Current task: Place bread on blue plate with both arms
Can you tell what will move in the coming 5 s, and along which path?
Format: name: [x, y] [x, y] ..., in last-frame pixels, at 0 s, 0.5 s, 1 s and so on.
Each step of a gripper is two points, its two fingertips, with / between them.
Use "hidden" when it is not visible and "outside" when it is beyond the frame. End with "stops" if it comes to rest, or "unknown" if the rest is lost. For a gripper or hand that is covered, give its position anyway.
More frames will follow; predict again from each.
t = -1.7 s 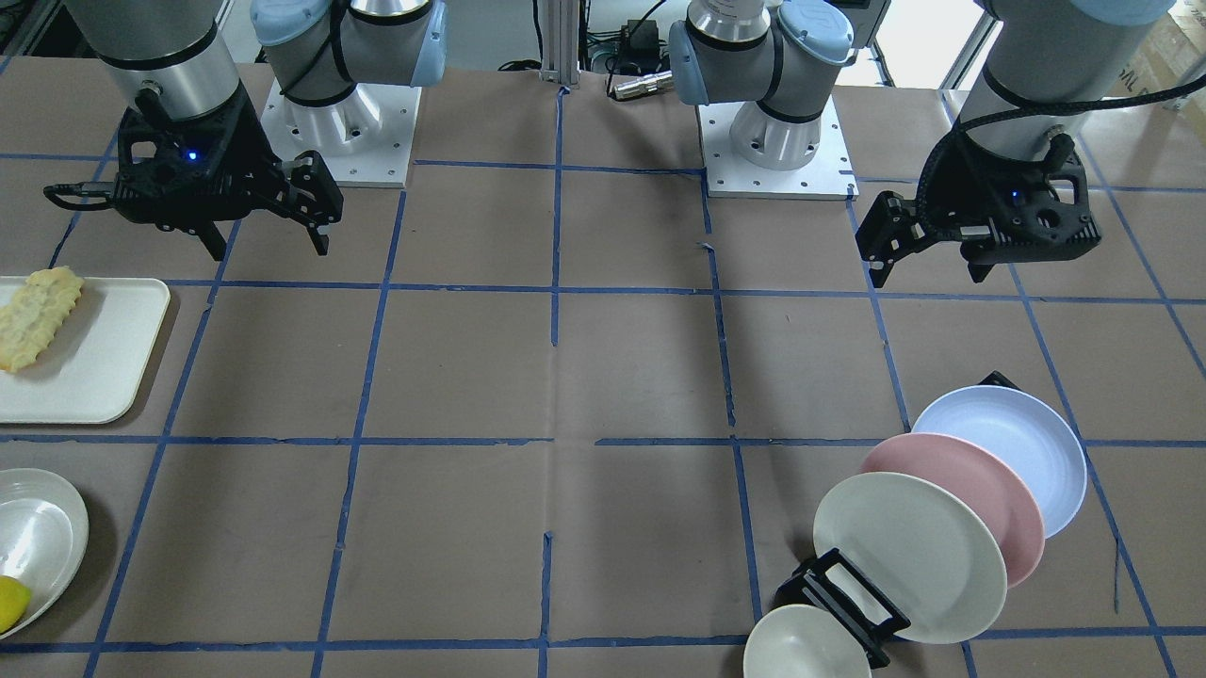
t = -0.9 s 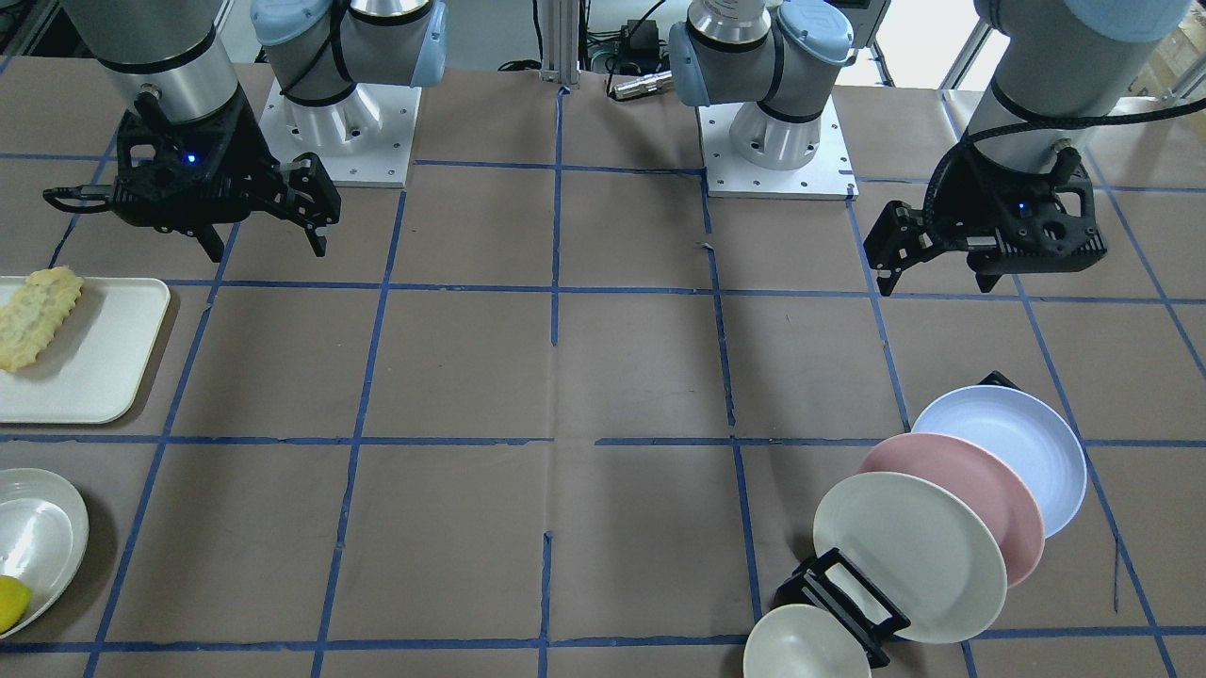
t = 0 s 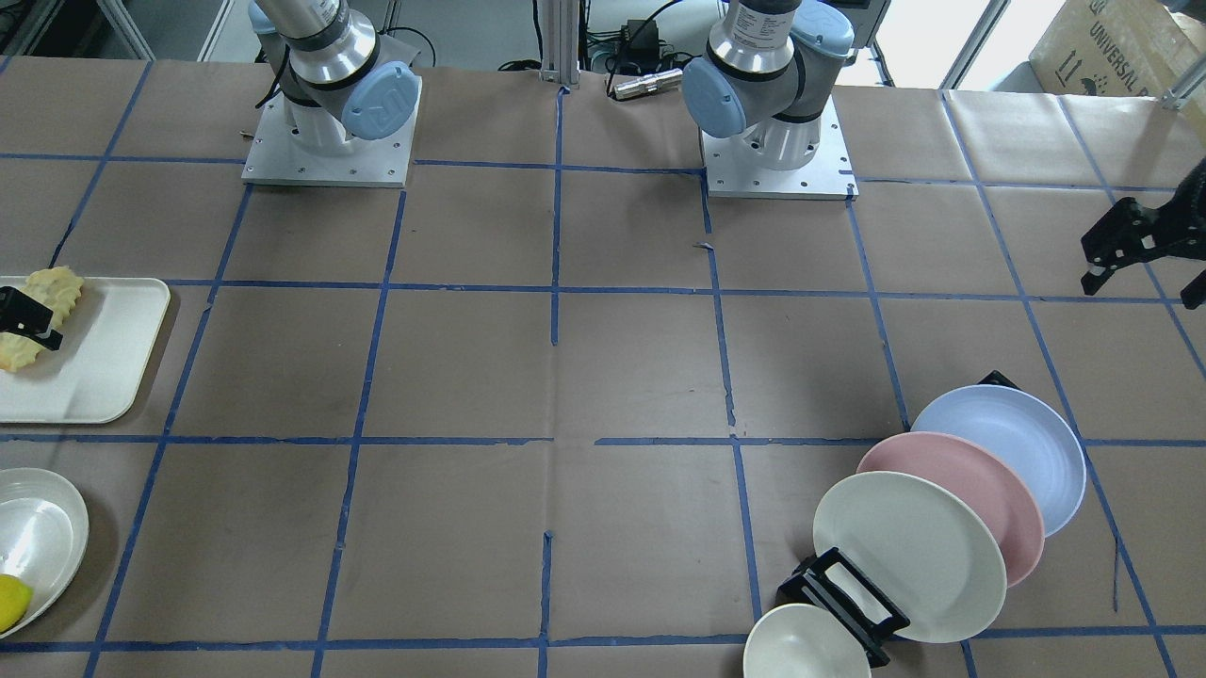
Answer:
yellow bread: [32, 318] [32, 318] [32, 318] [32, 318] [28, 320] [22, 323] [22, 332] [40, 351] [78, 362] [165, 351] [252, 340]
blue plate: [999, 461] [999, 461] [999, 461] [999, 461] [997, 460] [995, 456] [988, 431] [971, 350] [913, 299] [753, 325] [593, 351]
robot's left gripper: [1178, 306]/[1087, 293] outside/[1140, 380] [1182, 494]/[1108, 467] [1138, 506]/[1071, 480] [1104, 495]/[1047, 472] [1068, 474]/[1045, 466] [1085, 434]/[1081, 433] [1096, 328]/[1091, 327] [987, 309]/[982, 309] [763, 354]/[758, 355] [623, 348]/[618, 348]
robot's right gripper: [57, 346]/outside [43, 318]/outside [45, 302]/outside [53, 315]/[11, 318] [51, 321]/[25, 323] [30, 326]/[25, 327] outside [3, 386]/outside [95, 336]/[85, 337] [194, 289]/[183, 290] [293, 297]/[283, 298]

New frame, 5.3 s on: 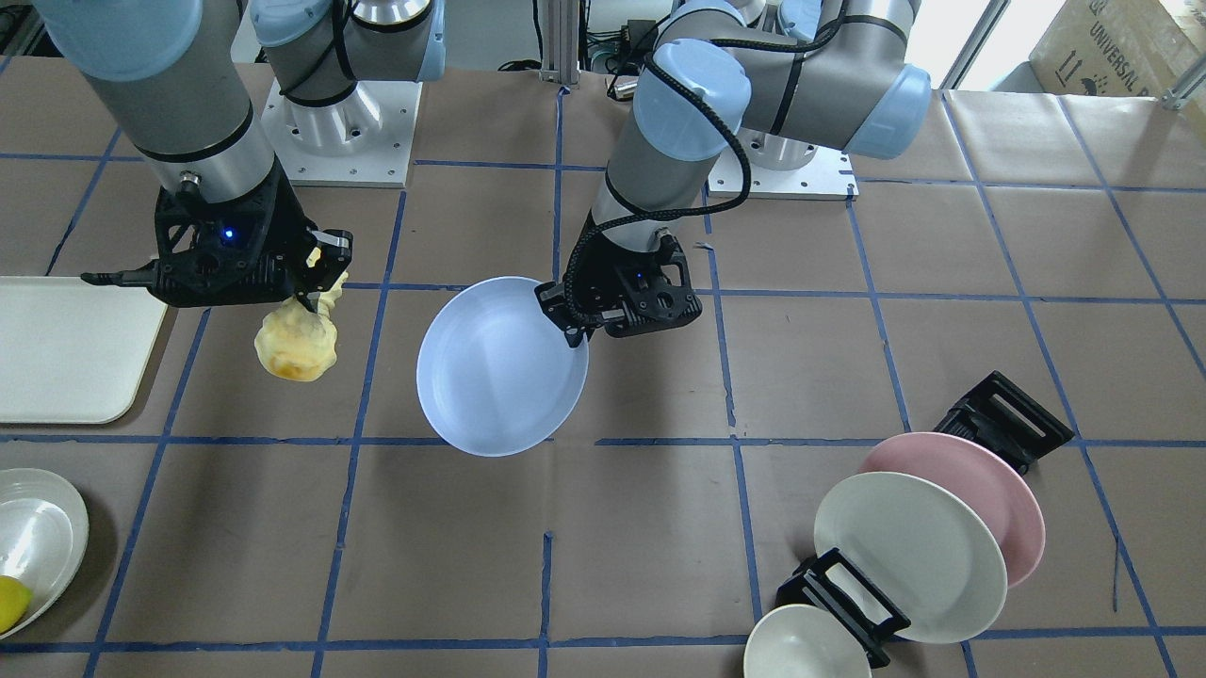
yellow bread: [301, 333] [367, 360] [433, 386] [489, 409] [486, 411] [491, 408] [506, 398] [514, 392] stops
blue plate: [501, 365] [503, 379] [505, 392] [507, 403] stops
robot's left gripper: [578, 338]/[569, 340] [626, 345]/[571, 349] [898, 392]/[826, 385] [1045, 334]/[960, 324] [1067, 300]/[975, 289] [1089, 283]/[992, 271] [1042, 288]/[949, 281] [998, 292]/[909, 293] [955, 298]/[869, 302] [932, 299]/[849, 305] [911, 304]/[828, 311]
robot's right gripper: [313, 309]/[303, 310] [325, 319]/[315, 320] [422, 346]/[413, 347] [498, 376]/[490, 377] [509, 378]/[493, 380] [530, 370]/[468, 377] [513, 389]/[438, 397] [423, 401]/[336, 408] [365, 315]/[272, 321] [359, 232]/[265, 237] [356, 216]/[260, 221]

